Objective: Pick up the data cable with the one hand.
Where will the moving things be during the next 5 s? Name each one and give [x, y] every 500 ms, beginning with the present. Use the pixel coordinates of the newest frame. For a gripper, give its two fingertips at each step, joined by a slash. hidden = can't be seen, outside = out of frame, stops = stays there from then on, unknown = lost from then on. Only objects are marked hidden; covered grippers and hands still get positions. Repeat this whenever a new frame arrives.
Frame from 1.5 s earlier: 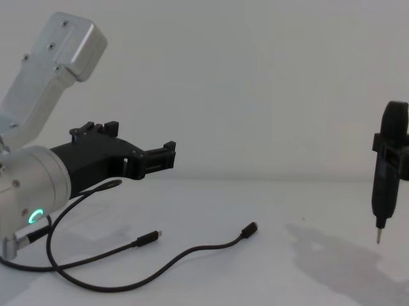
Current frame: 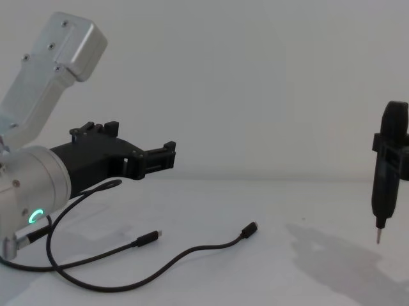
black voltage tester pen: [389, 166] [366, 155] [343, 145] [321, 130] [308, 111] [304, 109] [301, 113] [299, 117] [295, 125] [289, 133] [283, 141]
left gripper: [172, 154]/[113, 132] [191, 181]/[135, 157] [211, 209]/[157, 183] [213, 240]/[163, 208] [205, 254]/[157, 221] [217, 263]/[170, 233] [220, 263]/[174, 234] [220, 261]/[180, 237] [213, 256]/[188, 240] [207, 252]/[193, 243] [203, 249]/[196, 244]
right gripper: [377, 144]/[393, 140] [356, 134]/[373, 131] [335, 124]/[352, 123] [314, 109]/[331, 108] [302, 90]/[319, 90] [298, 87]/[315, 88] [296, 91]/[312, 92] [294, 96]/[310, 97] [289, 104]/[305, 105] [283, 114]/[299, 114] [278, 122]/[294, 122]

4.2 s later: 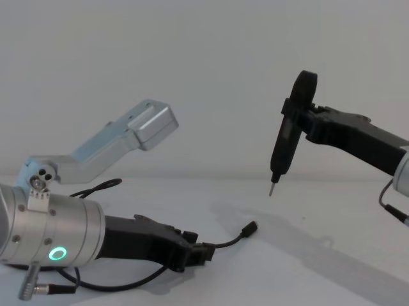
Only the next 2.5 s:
black voltage tester pen: [292, 129] [287, 136] [281, 143] [270, 156] [264, 162] [261, 164]
left gripper: [209, 254]/[192, 242] [205, 251]/[195, 244] [202, 247]/[197, 245] stops
right gripper: [286, 108]/[302, 109] [281, 117]/[297, 117] [275, 126]/[291, 126] [264, 138]/[280, 138] [258, 144]/[274, 144] [255, 146]/[271, 146]

